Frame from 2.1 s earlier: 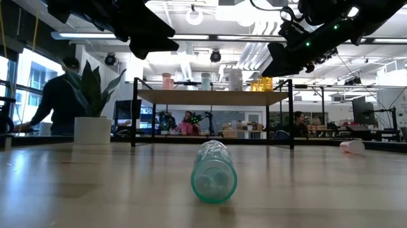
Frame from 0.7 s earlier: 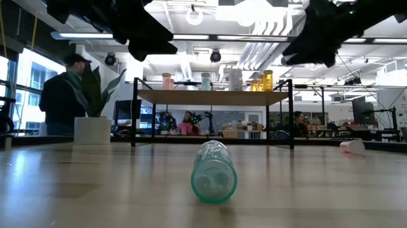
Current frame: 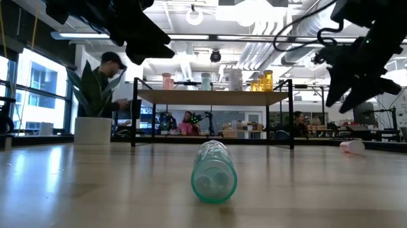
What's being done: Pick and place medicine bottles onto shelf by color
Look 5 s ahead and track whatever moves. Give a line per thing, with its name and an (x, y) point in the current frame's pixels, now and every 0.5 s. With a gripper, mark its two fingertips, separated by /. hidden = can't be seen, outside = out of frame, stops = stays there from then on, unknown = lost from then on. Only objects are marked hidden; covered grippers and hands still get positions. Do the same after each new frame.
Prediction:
pink medicine bottle: (352, 147) (352, 147) (353, 147) (353, 147) (315, 132) (279, 106) (245, 79) (221, 55) (211, 45) (206, 44) (207, 45)
robot's left gripper: (174, 55)/(170, 43) (174, 55)/(170, 43) (174, 55)/(170, 43) (174, 55)/(170, 43) (174, 55)/(170, 43) (171, 69)/(169, 54) (182, 84)/(183, 65) (200, 78)/(201, 54) (204, 69)/(205, 44) (205, 68)/(206, 45) (206, 63)/(206, 51)
robot's right gripper: (327, 107)/(339, 113) (336, 131)/(352, 134) (341, 153)/(358, 152) (348, 155)/(357, 155) (317, 144)/(321, 145) (269, 89)/(267, 91) (247, 92)/(241, 86) (220, 63)/(214, 53) (210, 55)/(204, 45) (206, 51)/(200, 41) (207, 53)/(201, 43)

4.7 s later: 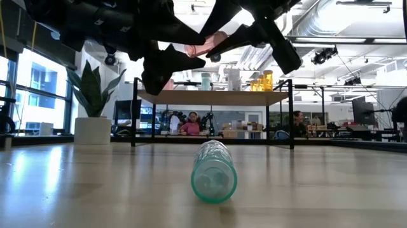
pink medicine bottle: (207, 44) (207, 46) (208, 48) (209, 49) (171, 34) (145, 37) (135, 43) (138, 40) (140, 37) (141, 33) (142, 32)
robot's left gripper: (206, 66)/(206, 47) (206, 63)/(206, 52) (206, 64)/(206, 53) (208, 62)/(209, 54) (172, 48)/(172, 42) (146, 51)/(143, 45) (135, 58)/(132, 52) (143, 50)/(142, 46) (144, 48)/(143, 44) stops
robot's right gripper: (206, 52)/(200, 42) (208, 54)/(200, 42) (201, 51)/(190, 26) (196, 39)/(196, 21) (193, 27)/(198, 12) (190, 35)/(197, 22) outside outside outside/(163, 5) (153, 6)/(153, 19) (149, 14)/(149, 26)

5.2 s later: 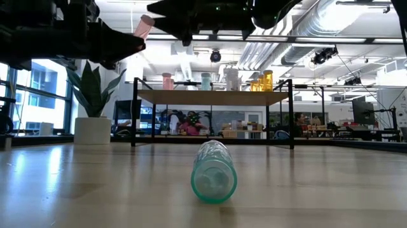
pink medicine bottle: (142, 32) (141, 30) (142, 28) (144, 27) (145, 27) (147, 30) (155, 23) (163, 20) (163, 44) (163, 68) (163, 76)
robot's left gripper: (145, 45)/(144, 42) (145, 44)/(144, 40) (145, 39)/(144, 35) (150, 35)/(149, 31) (150, 37)/(149, 33) (150, 40)/(149, 36) (150, 52)/(151, 45) (148, 55)/(151, 50) (148, 57)/(151, 53) (148, 67)/(150, 64) (147, 75)/(142, 68)
robot's right gripper: (148, 8)/(149, 21) (146, 5)/(146, 18) (144, 9)/(146, 20) (144, 10)/(146, 19) (144, 13)/(145, 18) (145, 17)/(146, 22) (150, 23)/(151, 27) (163, 1)/(165, 5) (168, 24)/(171, 27) (159, 60)/(162, 62) (159, 71)/(162, 73)

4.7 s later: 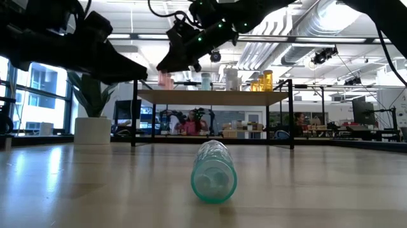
white medicine bottle: (231, 80) (231, 80) (231, 80) (231, 80) (231, 80) (231, 80) (231, 80) (233, 80) (235, 80) (239, 80) (243, 80)
robot's right gripper: (158, 68)/(161, 71) (158, 74)/(161, 76) (157, 74)/(161, 77) (157, 66)/(163, 69) (182, 34)/(186, 40) (208, 28)/(212, 34) (214, 64)/(217, 66) (216, 73)/(220, 75) (222, 79)/(226, 80) (222, 77)/(225, 77) (226, 77)/(229, 78)

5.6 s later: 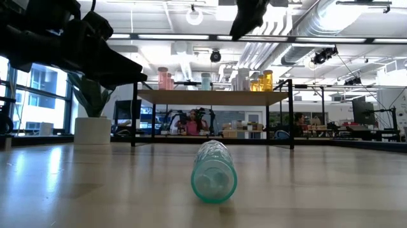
robot's left gripper: (147, 78)/(142, 70) (142, 91)/(139, 78) (140, 90)/(138, 73) (139, 89)/(135, 72) (139, 88)/(135, 73) (139, 88)/(135, 74) (139, 88)/(135, 74) (139, 88)/(135, 74) (139, 87)/(133, 74) (144, 55)/(133, 40) outside
robot's right gripper: (230, 38)/(232, 43) (249, 7)/(244, 17) outside/(253, 7) outside/(257, 11) (216, 28)/(248, 59) (202, 95)/(243, 121) (206, 173)/(248, 187) (236, 184)/(249, 187) (171, 73)/(181, 81) outside outside

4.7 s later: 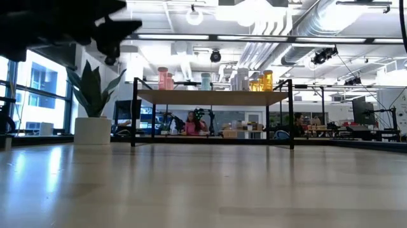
teal medicine bottle: hidden hidden hidden hidden hidden (144, 7) (135, 53) (138, 50) (143, 42) stops
robot's left gripper: (142, 26)/(128, 9) outside outside outside outside (151, 7)/outside (141, 59)/(137, 56) (144, 50)/(141, 46) (149, 48)/(146, 45) (152, 49)/(151, 46) (152, 50)/(150, 47)
robot's right gripper: outside outside outside outside outside (164, 3)/(174, 19) (195, 44)/(200, 45) outside/(140, 11) (132, 15)/(139, 27) (136, 29)/(143, 38) (140, 34)/(143, 39)

